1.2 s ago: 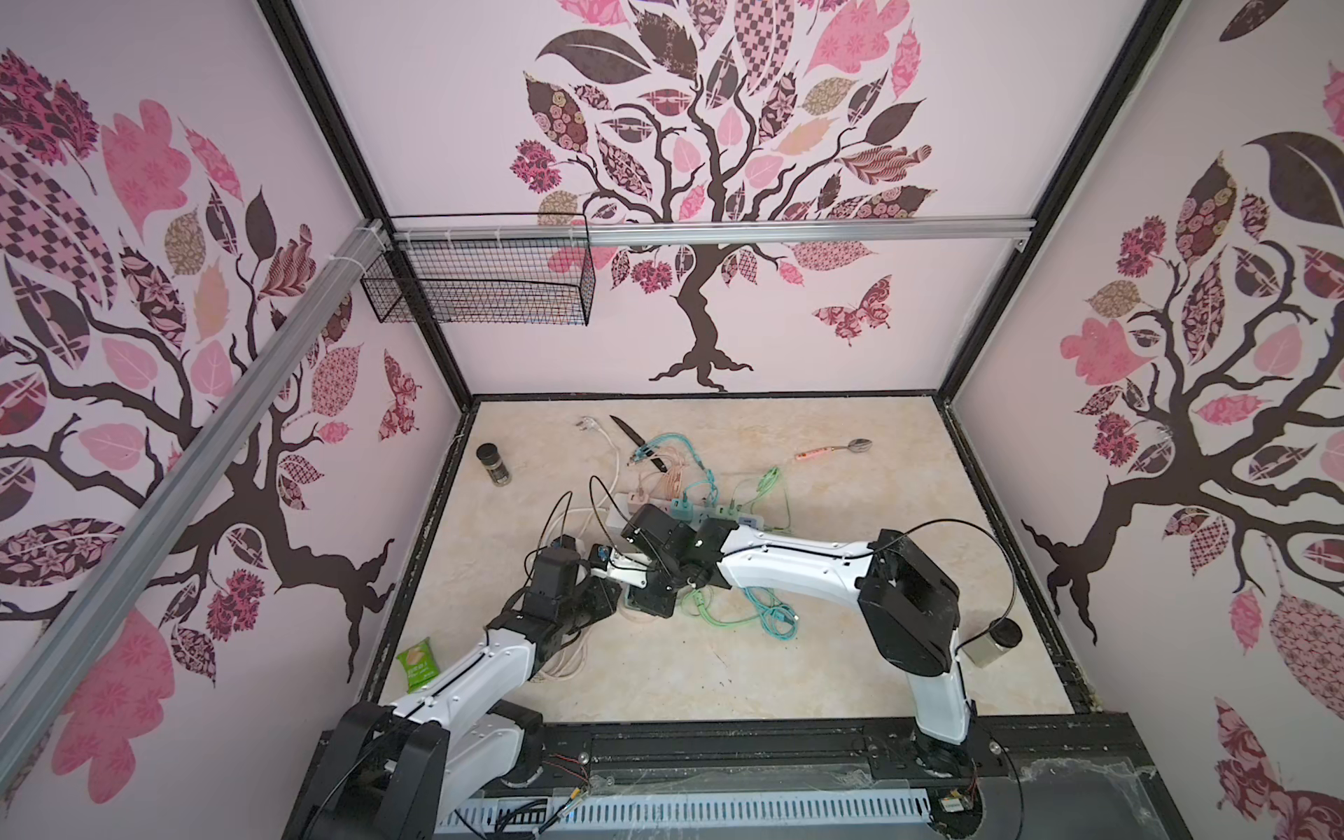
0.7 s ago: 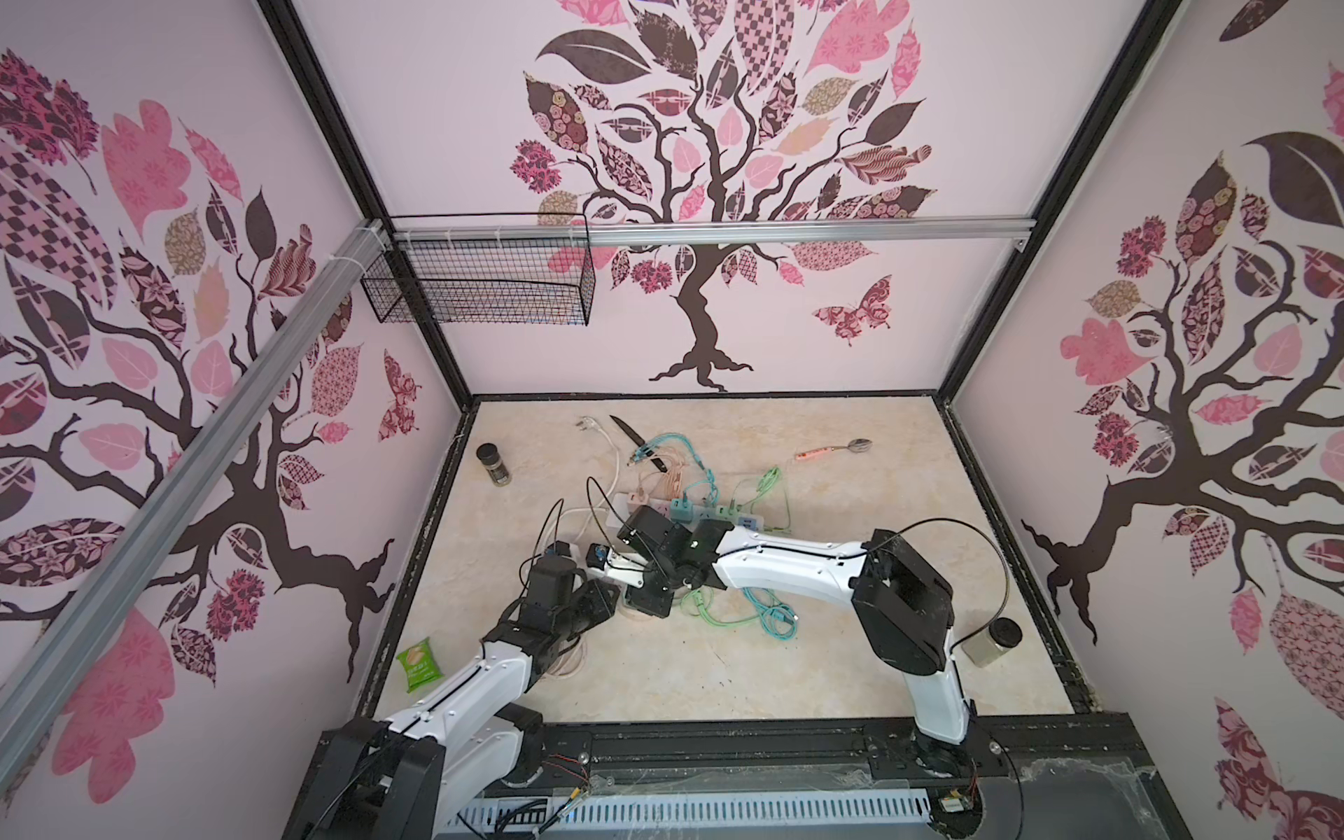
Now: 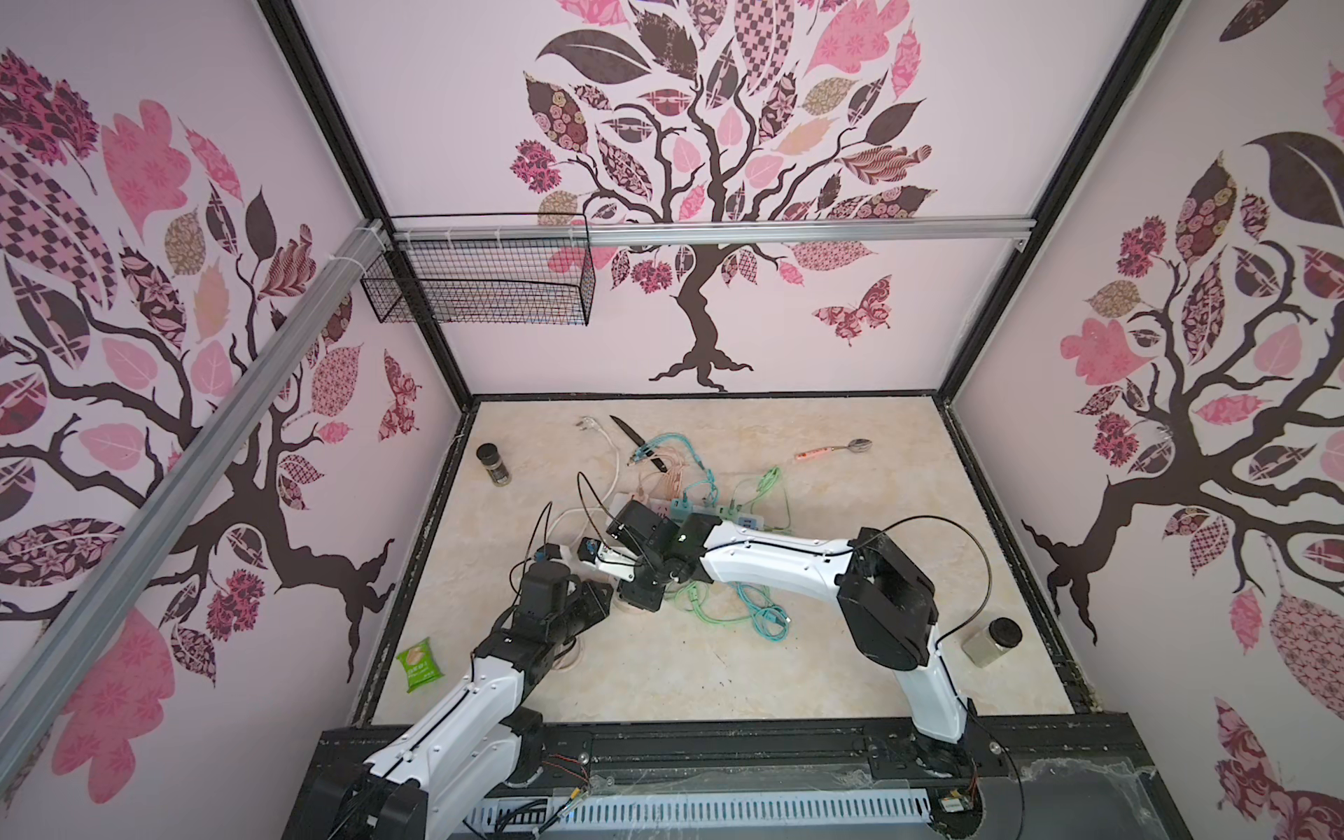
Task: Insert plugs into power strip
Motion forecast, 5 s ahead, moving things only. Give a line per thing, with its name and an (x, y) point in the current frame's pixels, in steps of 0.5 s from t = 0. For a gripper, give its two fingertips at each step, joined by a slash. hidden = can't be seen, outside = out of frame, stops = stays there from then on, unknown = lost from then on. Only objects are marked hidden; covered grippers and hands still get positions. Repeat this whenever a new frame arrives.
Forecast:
robot's left gripper: (603, 593)/(612, 588) (598, 596)/(606, 591) (594, 598)/(603, 592) (593, 599)/(601, 594) (590, 602)/(600, 595) (584, 591)/(603, 581) (564, 567)/(589, 555) (537, 558)/(563, 543) (513, 525)/(543, 514) (516, 514)/(548, 507) (521, 508)/(553, 503)
robot's right gripper: (626, 595)/(630, 581) (626, 596)/(630, 582) (625, 598)/(630, 584) (625, 598)/(630, 584) (631, 597)/(637, 583) (647, 607)/(654, 590) (675, 623)/(684, 599) (706, 575)/(724, 546) (815, 494)/(858, 488) (840, 498)/(890, 500) (856, 501)/(907, 507)

